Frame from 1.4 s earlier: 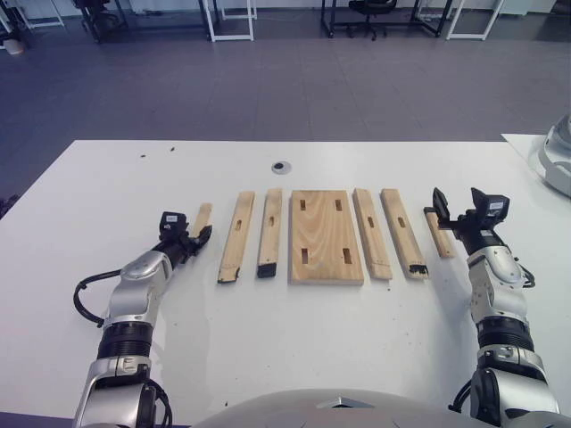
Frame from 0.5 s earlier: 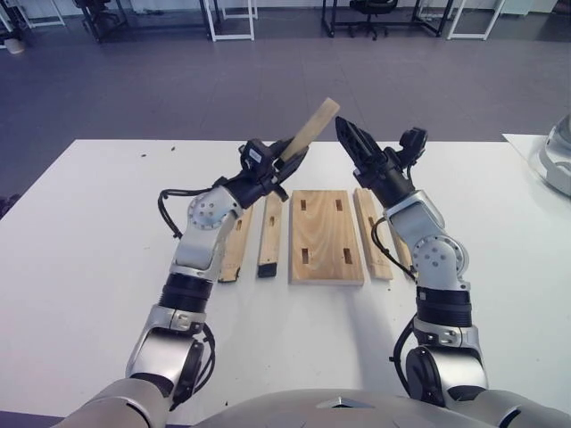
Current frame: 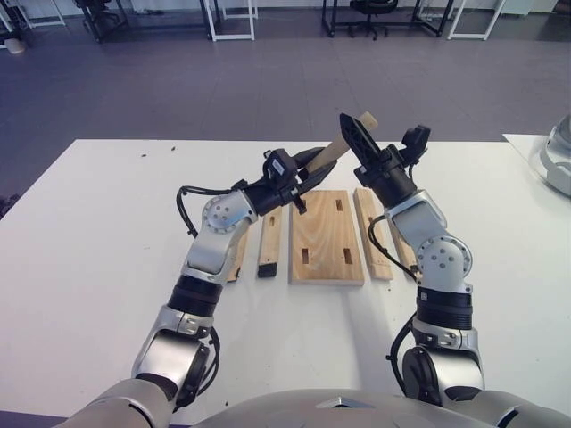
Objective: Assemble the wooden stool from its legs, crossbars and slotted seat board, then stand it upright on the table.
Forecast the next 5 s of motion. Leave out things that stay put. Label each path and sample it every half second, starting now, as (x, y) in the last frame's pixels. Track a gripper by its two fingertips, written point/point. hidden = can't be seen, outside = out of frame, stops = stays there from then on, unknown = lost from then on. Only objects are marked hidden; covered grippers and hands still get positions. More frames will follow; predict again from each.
short wooden crossbar: (338, 146) (355, 165) (372, 183) (389, 202) (383, 204) (384, 204) (384, 207) (338, 181) (327, 188) (283, 207) (287, 209)
slotted wooden leg: (372, 234) (374, 233) (375, 232) (377, 232) (378, 233) (378, 233) (381, 233) (315, 184) (298, 191) (246, 210) (249, 214)
left gripper: (326, 147)/(337, 160) (309, 150)/(324, 165) (292, 154)/(311, 169) (276, 157)/(298, 174) (275, 159)/(296, 177) (271, 161)/(294, 178) (270, 163)/(293, 180) (291, 145)/(300, 142) (279, 157)/(286, 154) (231, 180)/(237, 176) (233, 184)/(241, 181)
right gripper: (341, 113)/(351, 118) (357, 136)/(367, 139) (372, 160)/(383, 160) (388, 183)/(399, 182) (375, 197)/(393, 197) (365, 228)/(390, 223) (371, 236)/(392, 230) (321, 206)/(342, 188) (319, 209)/(346, 184) (355, 235)/(375, 212) (345, 268)/(358, 242)

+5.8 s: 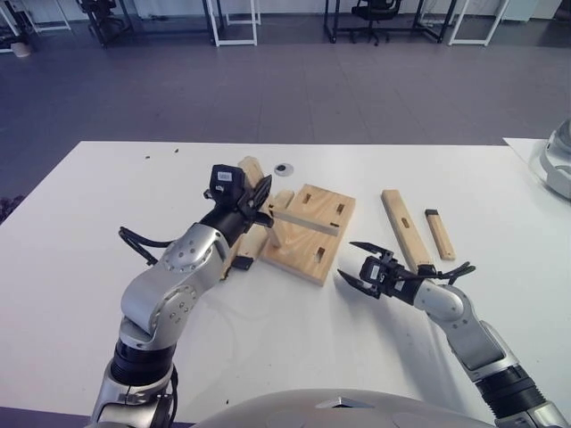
short wooden crossbar: (304, 221) (320, 227) (335, 233) (339, 235) (339, 236) (339, 237) (340, 237) (348, 234) (358, 230) (368, 226) (366, 222)
slotted wooden seat board: (310, 234) (317, 237) (324, 240) (327, 242) (328, 243) (328, 243) (328, 243) (333, 241) (340, 238) (346, 235) (344, 232)
slotted wooden leg: (263, 203) (275, 213) (286, 222) (288, 224) (288, 225) (289, 224) (289, 224) (298, 223) (310, 221) (321, 219) (322, 215)
wooden leg with black end: (262, 230) (261, 230) (261, 229) (266, 209) (272, 185) (306, 159) (340, 133) (369, 152) (396, 184) (423, 215) (415, 211)
left gripper: (252, 175)/(271, 175) (246, 189)/(270, 193) (240, 202)/(270, 210) (246, 200)/(270, 210) (254, 193)/(271, 204) (279, 166)/(295, 184) (305, 138)/(318, 164) (304, 156)/(319, 184) (297, 187)/(315, 215) (290, 218)/(310, 245) (292, 215)/(315, 236)
right gripper: (337, 269)/(349, 243) (360, 237)/(378, 213) (383, 204)/(407, 183) (383, 193)/(410, 174) (378, 186)/(406, 170) (380, 132)/(402, 126) (381, 78)/(398, 82) (397, 95)/(413, 100) (417, 129)/(433, 134) (436, 164)/(452, 168) (401, 181)/(424, 180)

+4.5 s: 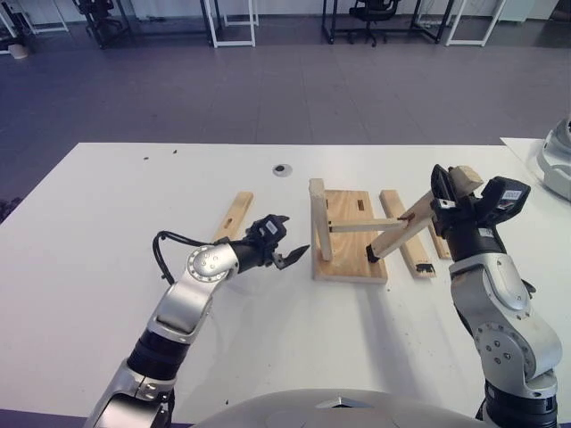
short wooden crossbar: (368, 226) (366, 222) (363, 218) (358, 217) (353, 216) (322, 226) (285, 230) (292, 187) (309, 179) (316, 177) (316, 177)
short wooden crossbar with black tip: (439, 233) hidden hidden hidden (439, 233) (439, 233) (438, 232) (436, 231) (440, 233) (438, 233) (423, 215)
slotted wooden seat board: (346, 235) (344, 232) (342, 229) (340, 227) (337, 225) (334, 246) (329, 270) (324, 250) stops
slotted wooden leg: (321, 219) (322, 215) (321, 212) (316, 209) (311, 207) (304, 240) (291, 267) (264, 195) (275, 180) (281, 172) (281, 172)
wooden leg with black end: (423, 215) (415, 211) (408, 208) (404, 209) (401, 209) (345, 211) (280, 204) (317, 163) (342, 164) (352, 166) (352, 166)
left gripper: (290, 218)/(310, 245) (292, 215)/(315, 236) (291, 198)/(317, 215) (281, 128)/(311, 143) (270, 58)/(304, 71) (260, 126)/(284, 150) (248, 237)/(256, 272) (235, 170)/(251, 197) (269, 208)/(282, 237) (254, 192)/(271, 220) (262, 172)/(280, 197)
right gripper: (436, 164)/(452, 168) (401, 181)/(424, 180) (378, 187)/(406, 182) (402, 150)/(429, 145) (427, 112)/(453, 108) (414, 164)/(431, 151) (385, 252)/(391, 226) (385, 249)/(390, 220) (380, 242)/(385, 221) (439, 221)/(463, 216) (417, 221)/(433, 215)

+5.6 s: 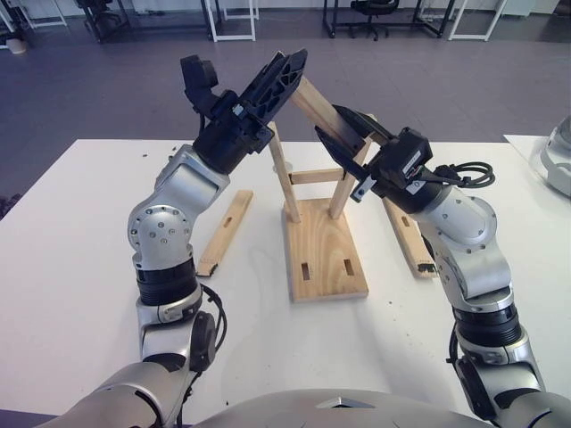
short wooden crossbar with black tip: (320, 110) (313, 115) (217, 183) (202, 200) (203, 201) (204, 200) (207, 200) (209, 199) (183, 87) (244, 62) (313, 123)
wooden leg with black edge: (224, 233) (224, 233) (224, 233) (224, 233) (219, 231) (218, 230) (218, 229) (218, 228) (221, 115) (291, 91) (346, 146)
left gripper: (282, 52)/(306, 50) (278, 65)/(302, 62) (193, 154)/(206, 152) (181, 176)/(192, 174) (185, 175)/(196, 175) (190, 189)/(203, 192) (195, 208)/(212, 214) (201, 226)/(220, 236) (197, 137)/(223, 149) (252, 118)/(277, 136) (302, 161)/(320, 185)
right gripper: (315, 126)/(332, 104) (307, 133)/(326, 109) (328, 180)/(347, 161) (329, 192)/(349, 173) (328, 195)/(347, 175) (327, 198)/(346, 178) (327, 201)/(346, 182) (327, 204)/(345, 185) (346, 95)/(366, 91) (356, 33)/(374, 37) (368, 80)/(385, 85)

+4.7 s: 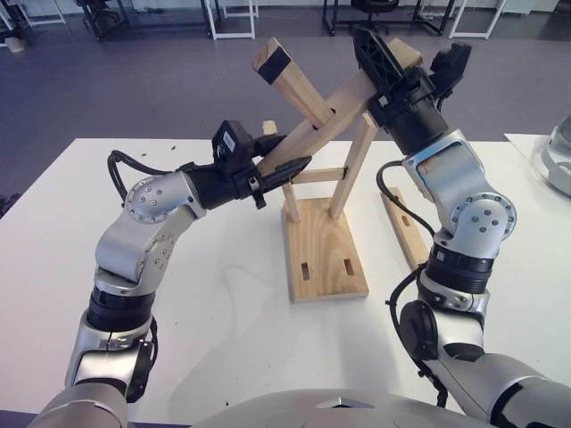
short wooden crossbar with black tip: (294, 83) (324, 146) (350, 204) (356, 240) (360, 237) (360, 237) (360, 237) (360, 237) (360, 237) (357, 237) (353, 237)
slotted wooden seat board: (324, 250) (325, 250) (329, 250) (335, 251) (338, 248) (338, 248) (338, 248) (338, 248) (338, 248) (336, 248) (333, 249)
wooden leg with black edge: (337, 112) (361, 163) (400, 206) (405, 224) (410, 216) (410, 216) (410, 216) (410, 216) (410, 216) (406, 217) (403, 218)
wooden leg with black patch: (407, 233) (407, 233) (407, 233) (407, 233) (407, 233) (407, 233) (382, 169) (358, 105) (334, 41) (298, 105) (261, 170)
left gripper: (291, 136)/(312, 157) (297, 173)/(316, 199) (282, 202)/(304, 231) (279, 216)/(302, 248) (277, 218)/(300, 248) (276, 216)/(297, 246) (270, 144)/(293, 164) (264, 72)/(289, 82) (259, 0)/(285, 0) (248, 66)/(268, 65) (238, 133)/(251, 131)
right gripper: (357, 29)/(372, 32) (378, 100)/(395, 104) (405, 150)/(420, 151) (394, 180)/(408, 177) (436, 97)/(464, 93) (395, 242)/(428, 236) (381, 192)/(413, 175) (366, 142)/(397, 114) (352, 92)/(382, 53) (364, 167)/(390, 137) (376, 243)/(397, 221)

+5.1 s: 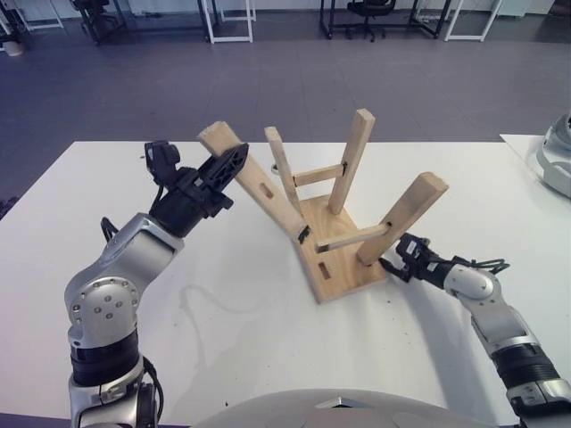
short wooden crossbar with black tip: (352, 237) (331, 238) (310, 238) (299, 236) (295, 233) (293, 231) (293, 230) (309, 229) (330, 227) stops
slotted wooden seat board: (333, 249) (321, 247) (310, 246) (301, 246) (299, 245) (297, 244) (297, 243) (307, 241) (320, 239) stops
slotted wooden leg: (285, 176) (280, 171) (276, 167) stops
wooden leg with black edge: (402, 218) (382, 224) (361, 230) (349, 231) (346, 229) (344, 227) (344, 225) (359, 221) (377, 216) stops
wooden leg with black patch: (254, 183) (244, 206) (235, 228) (229, 224) (236, 220) (244, 216) (251, 213) (265, 216) (285, 222) stops
left gripper: (236, 146)/(248, 144) (221, 173)/(232, 169) (206, 200)/(215, 195) (205, 195)/(214, 190) (216, 194)/(229, 191) (230, 195)/(248, 194) (241, 192)/(269, 190) (246, 149)/(284, 145) (262, 104)/(299, 108) (284, 117)/(321, 134) (282, 115)/(319, 130)
right gripper: (378, 258)/(399, 238) (368, 263)/(386, 242) (357, 269)/(373, 245) (338, 277)/(351, 251) (331, 244)/(349, 213) (327, 200)/(350, 164) (327, 171)/(354, 134) (350, 150)/(383, 117) (377, 130)/(411, 107) (370, 136)/(398, 122) (367, 129)/(396, 115)

